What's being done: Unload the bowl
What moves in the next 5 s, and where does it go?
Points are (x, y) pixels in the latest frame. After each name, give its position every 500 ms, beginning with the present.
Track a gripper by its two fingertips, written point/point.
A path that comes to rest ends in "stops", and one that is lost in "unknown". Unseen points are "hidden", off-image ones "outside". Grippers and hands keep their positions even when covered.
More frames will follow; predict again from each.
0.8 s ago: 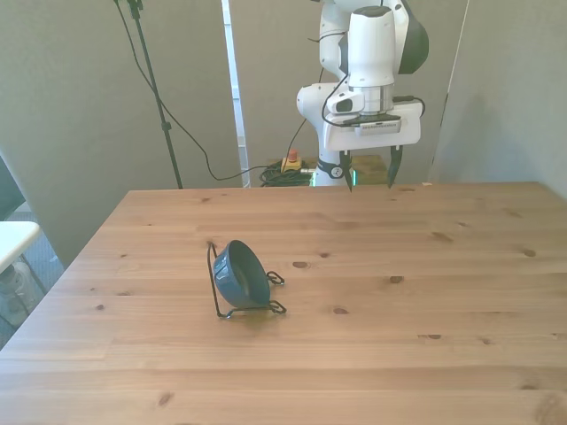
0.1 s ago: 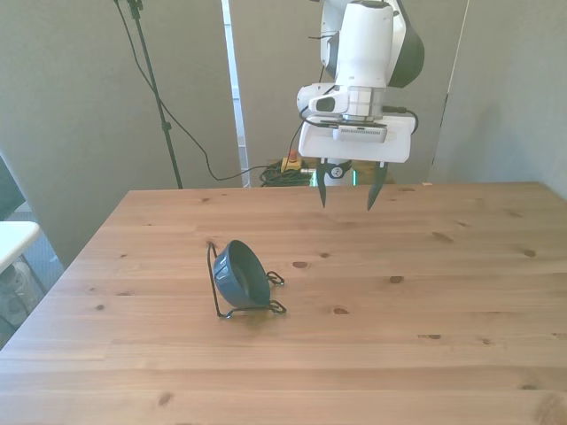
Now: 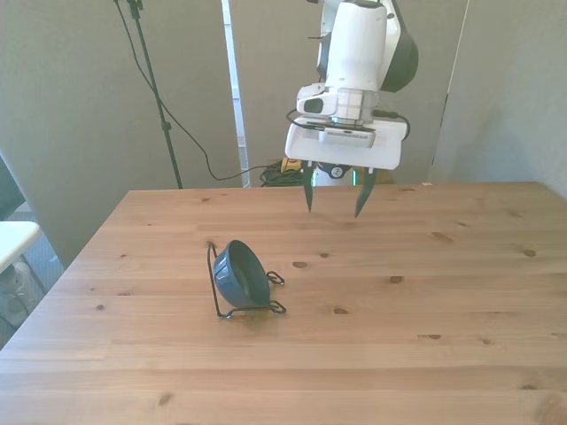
blue bowl: (242, 275) (242, 275) (242, 275) (242, 275) (242, 275) (242, 275) (243, 274) (257, 263) (312, 249) (402, 243) (370, 243)
gripper: (312, 208)/(354, 213) (235, 214)/(275, 230) (218, 223)/(254, 245) (220, 232)/(254, 257) (214, 235)/(247, 260) (219, 239)/(238, 255) (226, 245)/(233, 250) (230, 242)/(230, 242) (295, 212)/(295, 212) (371, 229)/(371, 229) (342, 231)/(342, 231)

